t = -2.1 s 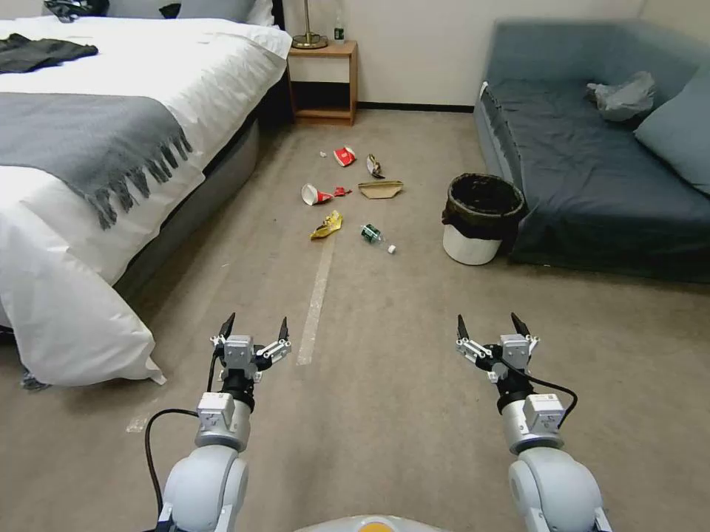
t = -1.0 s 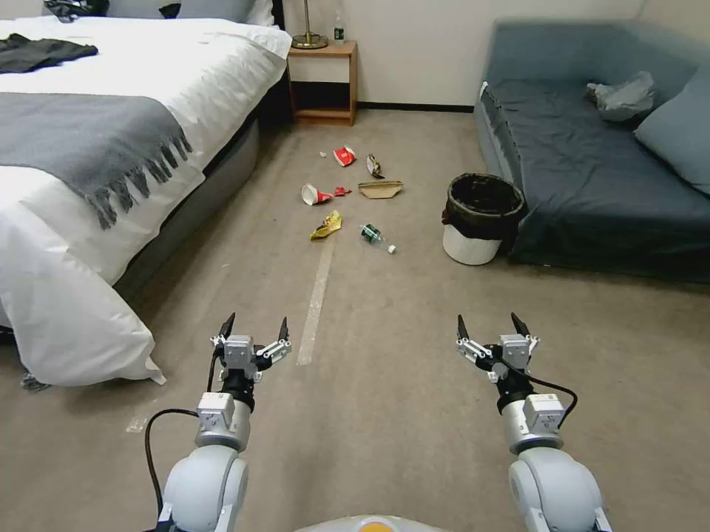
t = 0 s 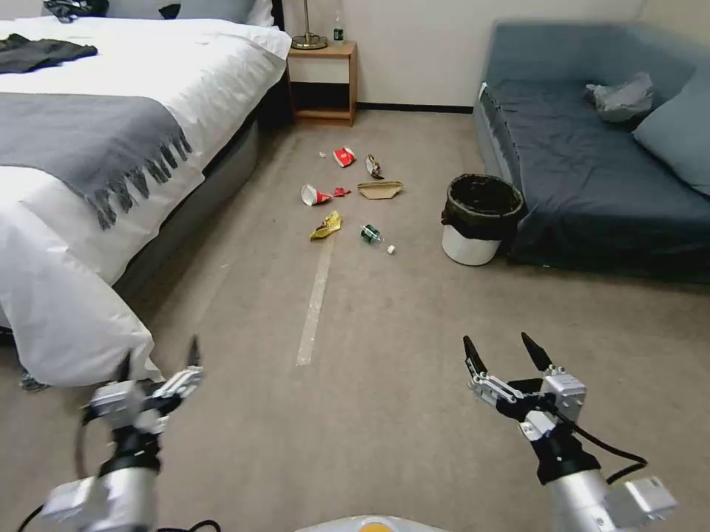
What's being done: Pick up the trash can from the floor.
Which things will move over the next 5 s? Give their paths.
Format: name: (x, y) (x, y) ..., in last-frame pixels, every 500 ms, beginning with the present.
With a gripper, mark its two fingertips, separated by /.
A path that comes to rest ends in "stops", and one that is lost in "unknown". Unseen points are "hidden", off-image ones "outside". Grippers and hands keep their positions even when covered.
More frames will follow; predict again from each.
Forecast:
white trash can with black liner: (479, 219) (479, 219) (479, 219) (479, 219) (470, 217) (460, 215) (447, 213) (432, 211) (414, 209) (396, 208) (389, 207)
robot's left gripper: (145, 347)/(206, 334) (107, 348)/(174, 334) (110, 349)/(177, 335) (111, 348)/(178, 336) (113, 347)/(179, 335) (116, 345)/(182, 333) (117, 345)/(182, 333) (118, 347)/(183, 335) (118, 346)/(183, 334) stops

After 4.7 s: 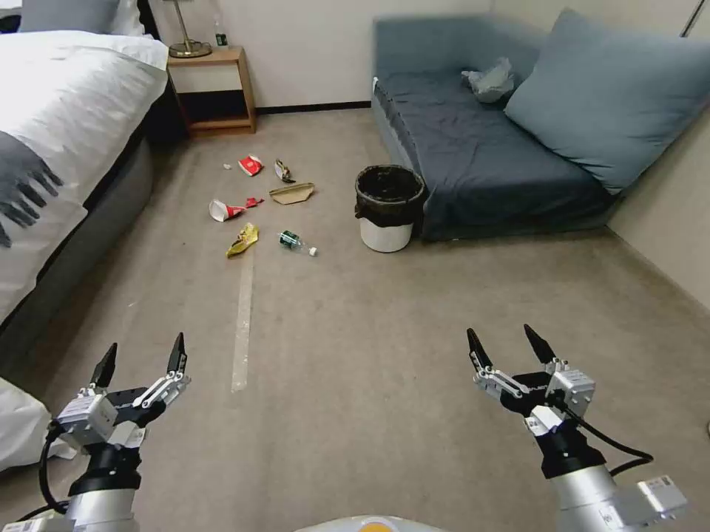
white trash can with black liner: (389, 207) (389, 207) (389, 209) (389, 219) (390, 234) (396, 254) (398, 273) (401, 296) (404, 320) (407, 345) (409, 358)

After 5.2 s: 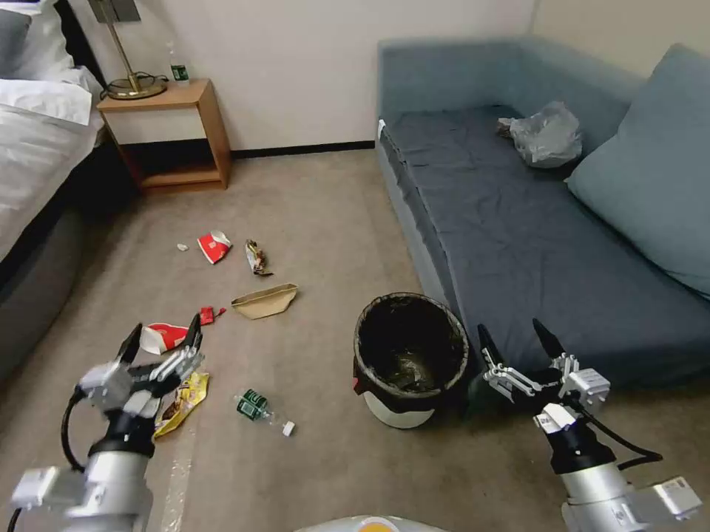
white trash can with black liner: (409, 359) (409, 358) (409, 358) (409, 358) (410, 358) (411, 358) (410, 359) (408, 359) (394, 345) (379, 330) (382, 370)
robot's left gripper: (138, 330)/(195, 318) (208, 302)/(253, 293) (277, 288)/(313, 289) (332, 292)/(369, 295) (355, 318)/(392, 325) (360, 329)/(393, 336) (366, 331)/(380, 334) (369, 331)/(370, 331) (365, 325)/(366, 325) (338, 301)/(340, 301) (329, 330)/(330, 330)
robot's right gripper: (535, 317)/(482, 323) (531, 305)/(480, 311) (551, 302)/(498, 306) (562, 305)/(510, 306) (575, 303)/(521, 302) (577, 304)/(523, 303) (577, 305)/(524, 303) (577, 305)/(524, 303) (577, 305)/(523, 304) (575, 302)/(521, 301) (573, 296)/(519, 296)

